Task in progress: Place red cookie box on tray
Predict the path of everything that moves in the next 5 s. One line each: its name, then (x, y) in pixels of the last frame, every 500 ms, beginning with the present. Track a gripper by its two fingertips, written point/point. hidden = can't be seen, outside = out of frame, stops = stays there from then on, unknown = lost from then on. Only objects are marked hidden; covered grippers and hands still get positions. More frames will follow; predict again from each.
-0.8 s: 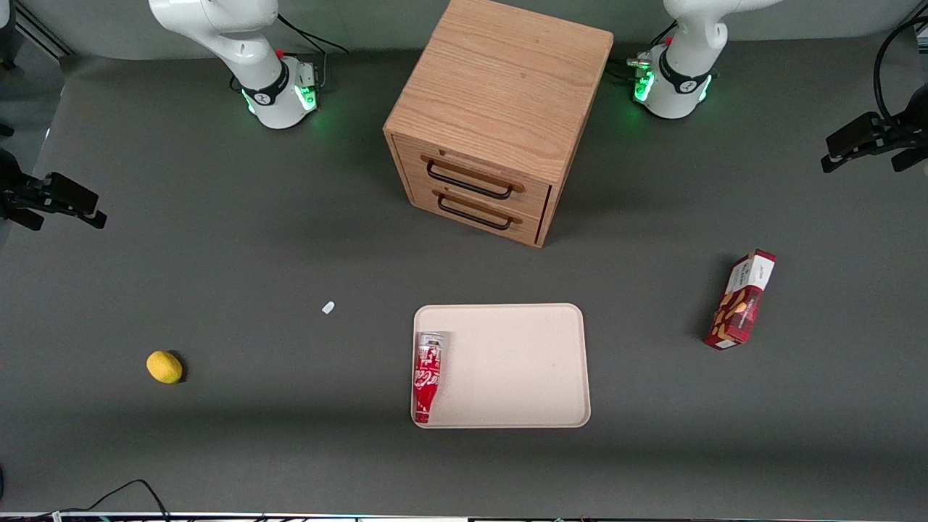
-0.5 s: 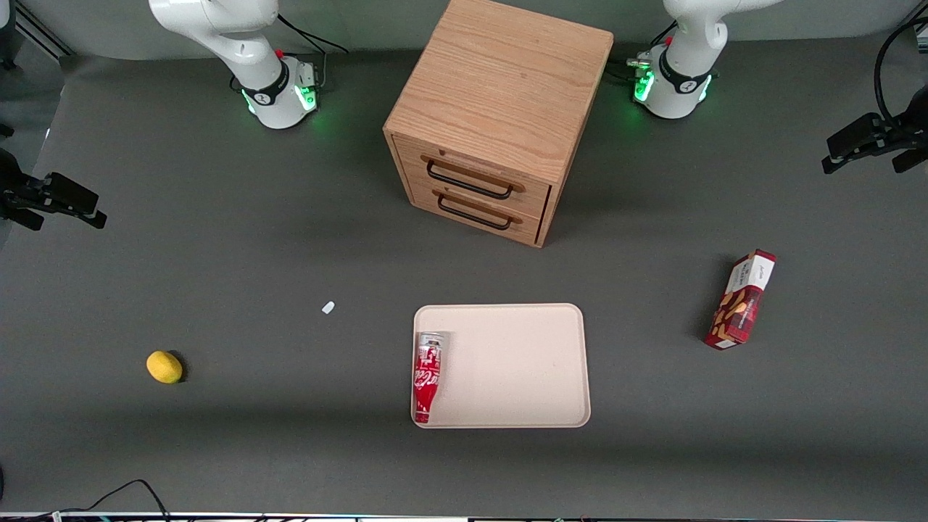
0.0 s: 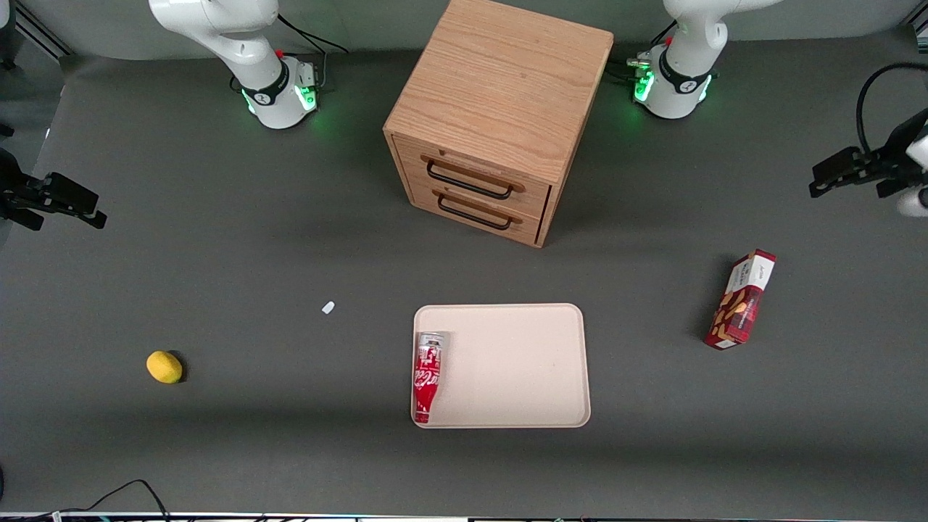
red cookie box: (741, 300) (741, 300) (741, 300) (741, 300) (741, 300) (746, 300) (766, 295) (771, 288) (694, 299) (623, 333) (577, 356)
gripper: (812, 195)/(874, 195) (778, 255)/(832, 266) (744, 287)/(791, 298) (724, 294)/(766, 306) (728, 298)/(754, 306) (737, 302)/(745, 304) (761, 297)/(769, 299) (772, 284)/(780, 285) (679, 304)/(688, 304) (586, 344)/(594, 343) (570, 358)/(577, 358)

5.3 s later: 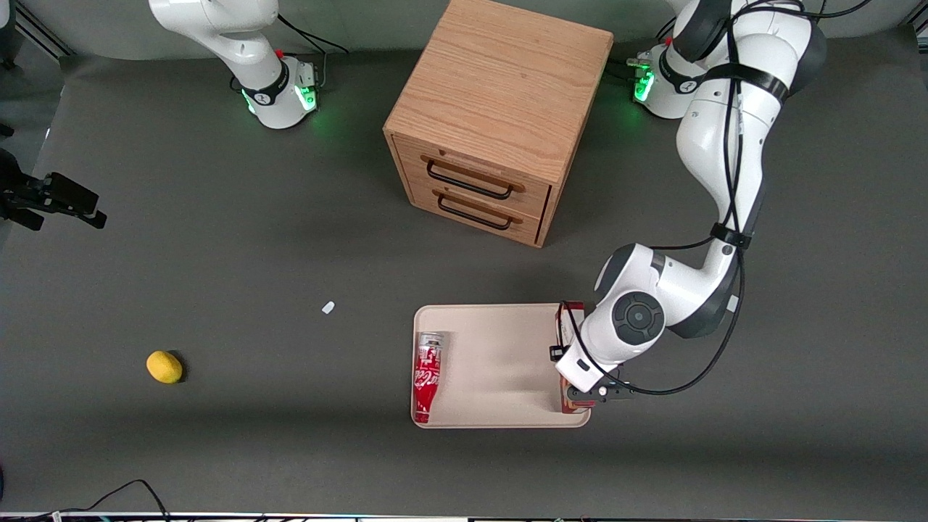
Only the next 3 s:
gripper: (570, 360)/(577, 360) (571, 359)/(577, 359) (560, 371)/(596, 371) (562, 376)/(605, 375) (604, 370)/(651, 366) (724, 298)/(780, 293) (811, 211)/(877, 209)

